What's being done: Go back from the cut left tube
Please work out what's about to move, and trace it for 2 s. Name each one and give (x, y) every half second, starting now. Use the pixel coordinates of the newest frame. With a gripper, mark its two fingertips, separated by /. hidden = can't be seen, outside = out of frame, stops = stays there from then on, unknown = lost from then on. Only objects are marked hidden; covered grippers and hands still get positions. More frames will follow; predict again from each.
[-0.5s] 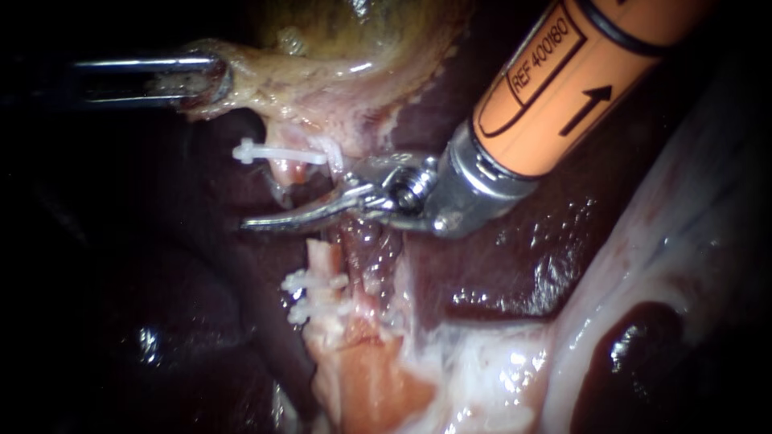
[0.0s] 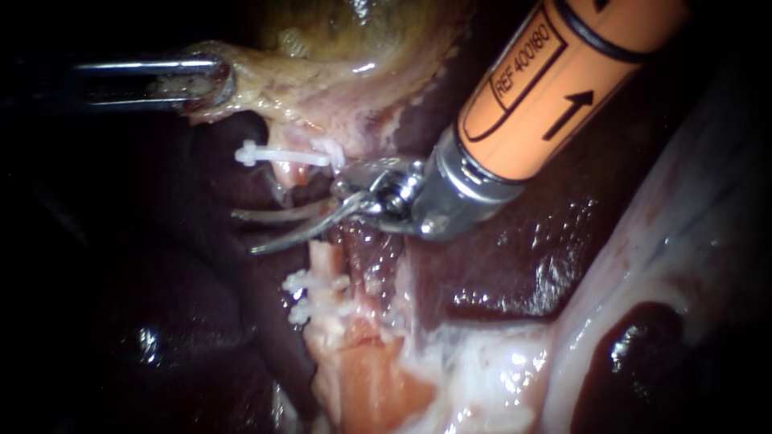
yellow-green gallbladder with clipped duct: (341, 69) (341, 69) (343, 70) (351, 77) (358, 84)
left gripper: (227, 68)/(227, 96) (228, 69)/(228, 99) (232, 72)/(232, 102) (256, 83)/(256, 113) (281, 94)/(280, 124)
right gripper: (232, 213)/(251, 251) (273, 230)/(294, 280) (373, 219)/(383, 290) (421, 209)/(431, 284) (469, 199)/(479, 277)

